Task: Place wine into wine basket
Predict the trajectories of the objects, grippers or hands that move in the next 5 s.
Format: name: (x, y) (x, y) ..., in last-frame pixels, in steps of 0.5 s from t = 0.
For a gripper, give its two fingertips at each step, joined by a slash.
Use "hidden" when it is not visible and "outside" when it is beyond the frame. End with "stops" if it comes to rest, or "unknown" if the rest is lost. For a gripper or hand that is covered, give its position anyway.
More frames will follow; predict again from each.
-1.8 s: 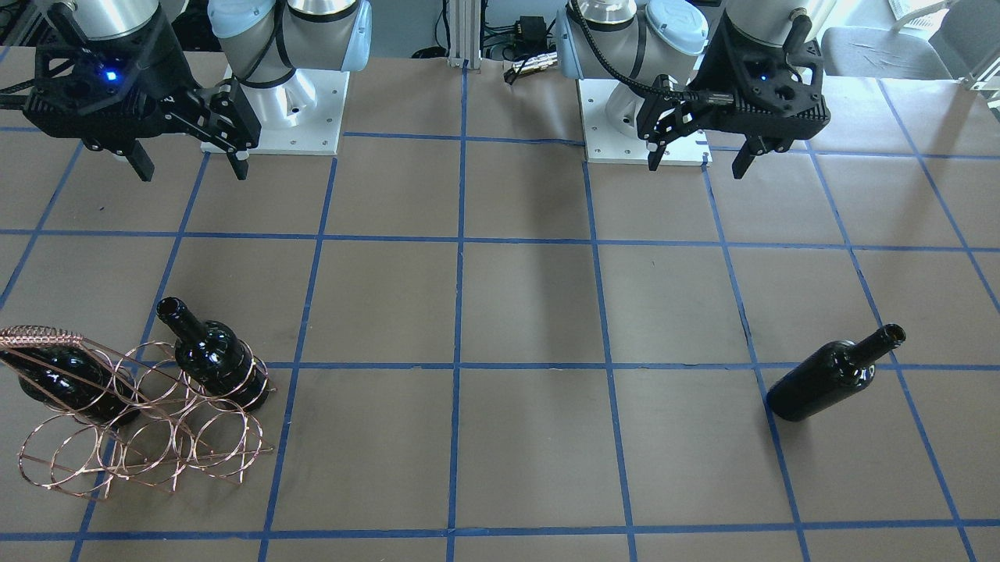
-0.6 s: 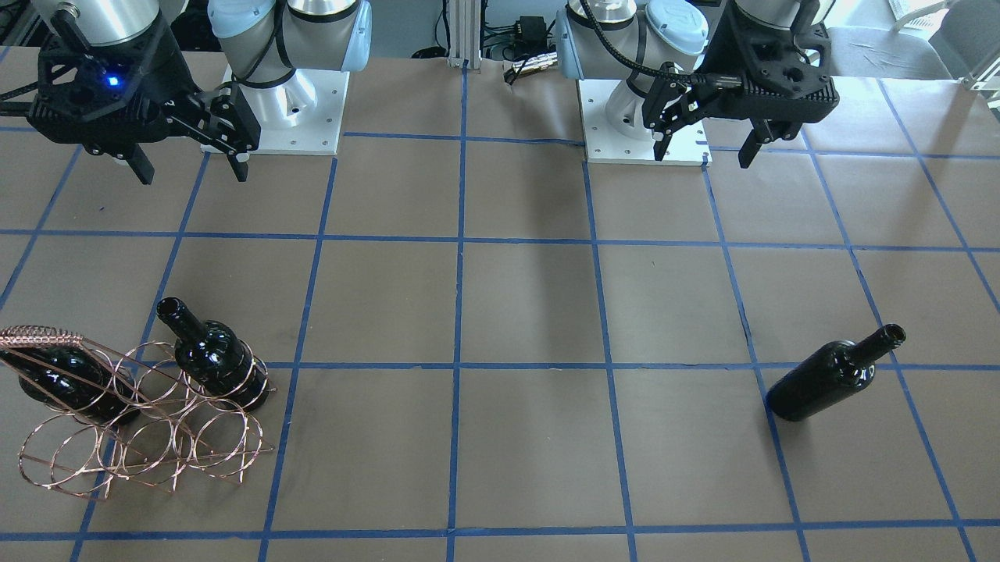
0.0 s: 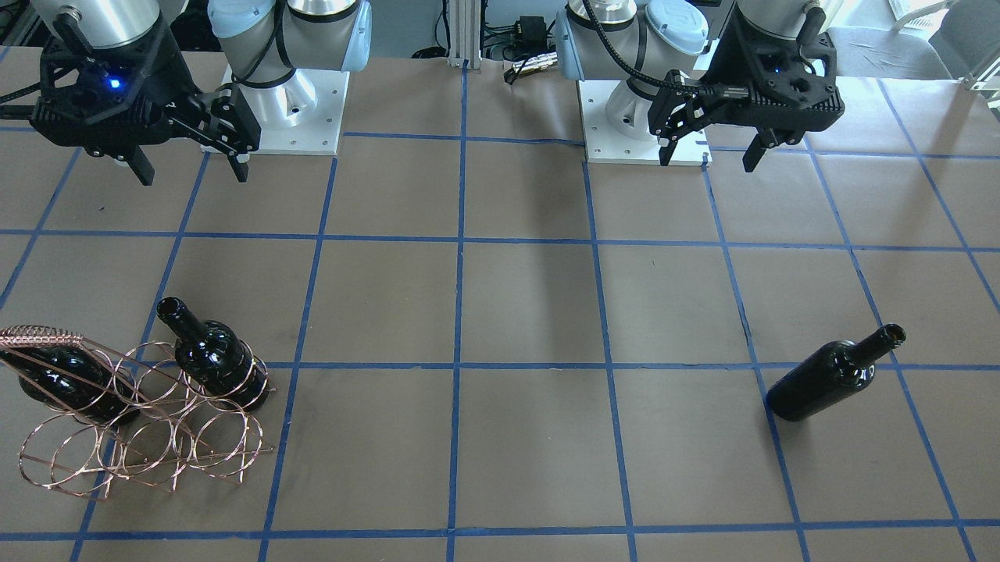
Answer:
dark wine bottle: (828, 376) (828, 376) (828, 376) (828, 376) (828, 376) (828, 376) (828, 376) (828, 376) (820, 372) (777, 351) (735, 331)
robot's left gripper: (741, 169)/(665, 163) (784, 188)/(708, 184) (890, 236)/(813, 233) (941, 296)/(869, 295) (923, 341)/(858, 342) (910, 352)/(851, 354) (898, 352)/(850, 353) (894, 349)/(853, 350) (882, 348)/(860, 349) (885, 335)/(862, 335) (837, 309)/(813, 309)

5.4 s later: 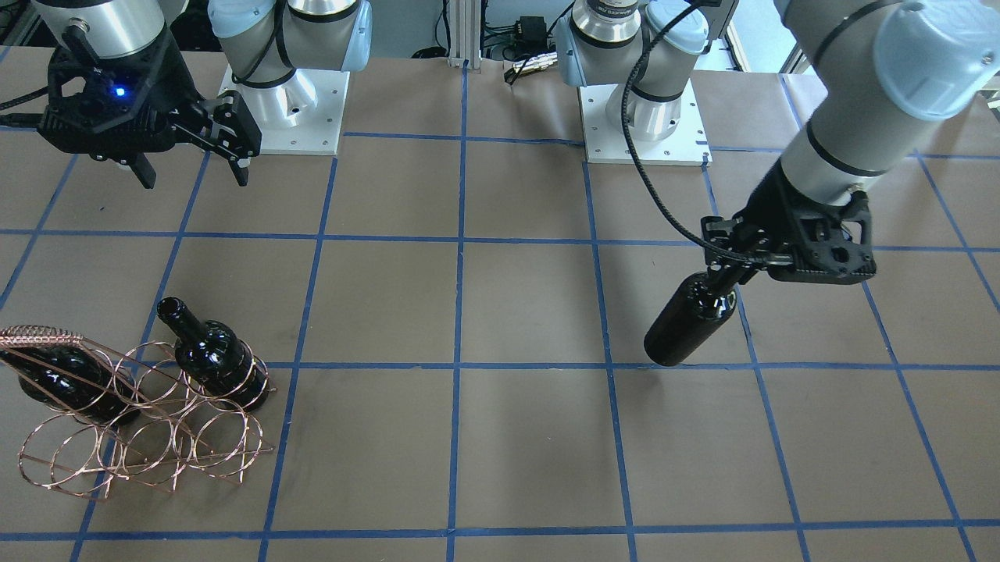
dark wine bottle: (697, 312) (600, 276) (528, 248) (510, 239) (491, 230) stops
robot's left gripper: (735, 278)/(710, 277) (614, 238)/(590, 236) (536, 213)/(514, 208) (508, 203)/(487, 197) (505, 200)/(484, 194) (505, 202)/(484, 196) (514, 204)/(477, 193) (569, 218)/(502, 204) (703, 258)/(631, 258) (823, 268)/(759, 279) (845, 269)/(784, 282)
robot's right gripper: (241, 181)/(154, 182) (239, 181)/(152, 181) (238, 181)/(151, 182) (239, 182)/(152, 183) (232, 190)/(142, 190) (230, 195)/(140, 194) (238, 189)/(150, 191) (243, 189)/(155, 190) (343, 185)/(263, 187) (464, 184)/(393, 186) (510, 196)/(445, 195)

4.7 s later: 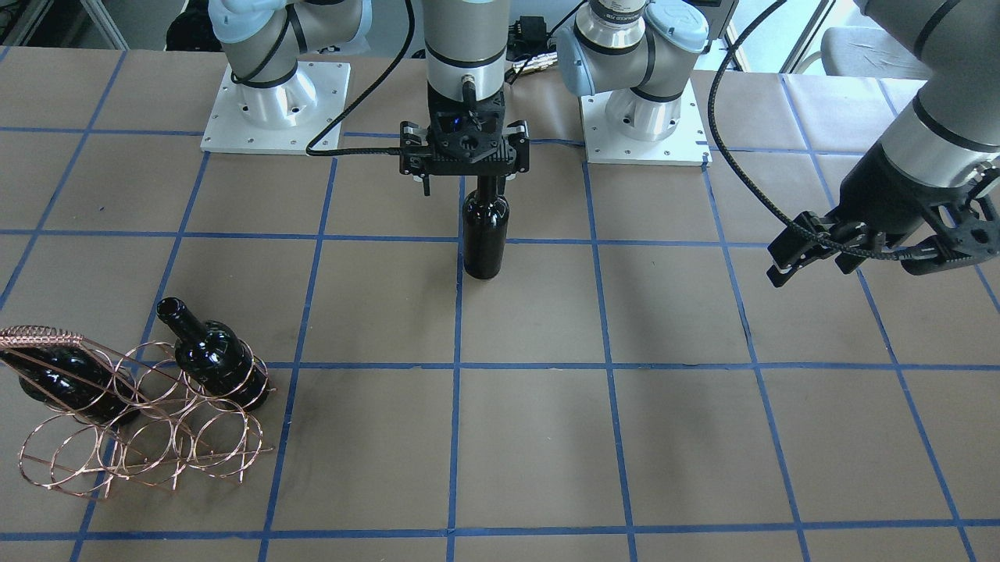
dark wine bottle: (484, 226) (484, 226) (484, 226) (484, 226) (484, 226) (481, 227) (478, 227) (472, 227) (326, 199) (226, 219) (130, 244)
robot's left gripper: (837, 268)/(775, 281) (851, 270)/(790, 284) (848, 273)/(787, 288) (845, 275)/(785, 290) (843, 275)/(783, 290) (840, 274)/(780, 288) (839, 274)/(779, 288) (839, 274)/(779, 287) (839, 274)/(779, 287) (840, 269)/(777, 282) (823, 251)/(754, 260)
robot's right gripper: (496, 192)/(429, 192) (516, 194)/(453, 193) (517, 191)/(457, 191) (510, 191)/(461, 192) (504, 193)/(462, 193) (494, 195)/(472, 196) (500, 194)/(479, 195) (483, 187)/(460, 189) (334, 153)/(307, 155) (160, 122)/(128, 124) (47, 155)/(11, 159)

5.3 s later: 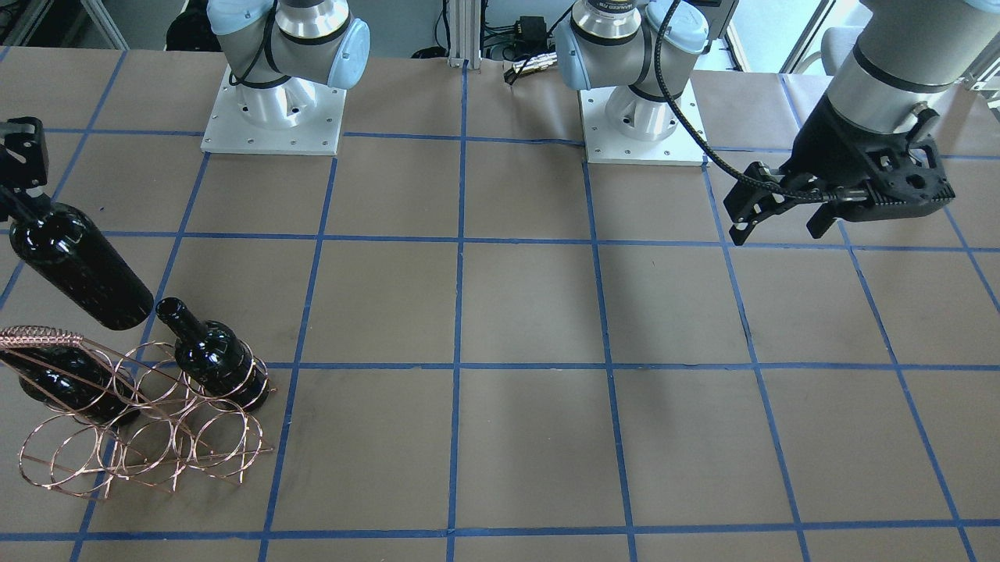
dark wine bottle: (72, 259) (84, 297) (93, 325) (97, 331) (102, 335) (106, 339) (113, 344) (121, 348) (127, 353) (132, 357) (136, 361)
robot's left gripper: (809, 235)/(738, 242) (773, 227)/(701, 230) (766, 225)/(695, 227) (761, 218)/(691, 220) (760, 217)/(691, 220) (761, 218)/(692, 220) stops
robot's right gripper: (37, 202)/(1, 207) (35, 251)/outside (57, 279)/(21, 286) (61, 285)/(25, 292) (65, 294)/(30, 301) (70, 302)/(35, 309) (74, 304)/(40, 311) (85, 310)/(53, 317) (97, 325)/(65, 332) (103, 338)/(73, 346) (115, 337)/(78, 345)

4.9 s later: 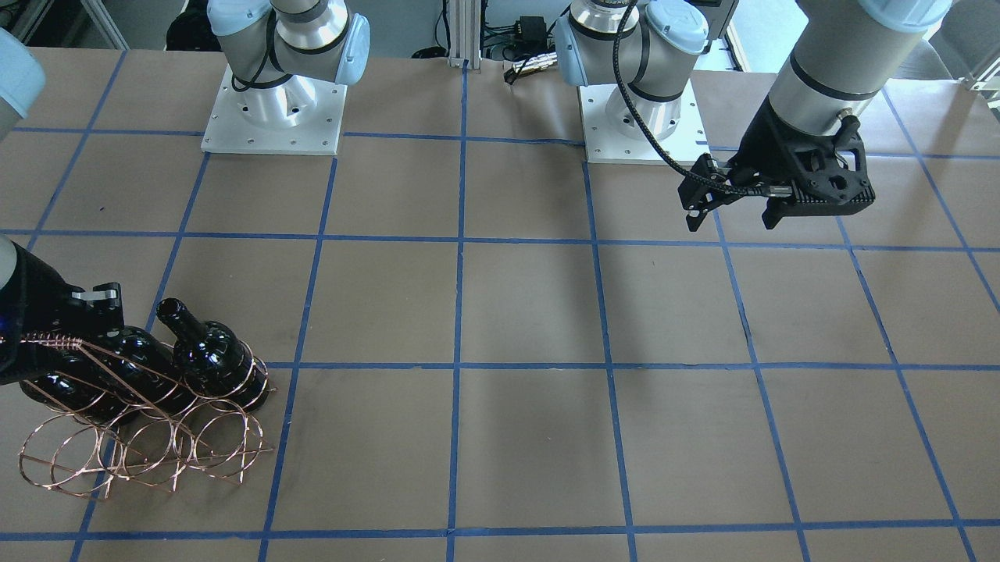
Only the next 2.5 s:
robot's left gripper: (762, 225)/(692, 227) (765, 225)/(696, 228) (762, 219)/(694, 223) (757, 210)/(687, 212) (736, 192)/(663, 190) (736, 191)/(663, 189)
robot's right gripper: (111, 338)/(80, 345) (121, 332)/(36, 348) (119, 283)/(19, 294) (256, 212)/(162, 211) (291, 201)/(203, 199) (295, 194)/(208, 190)

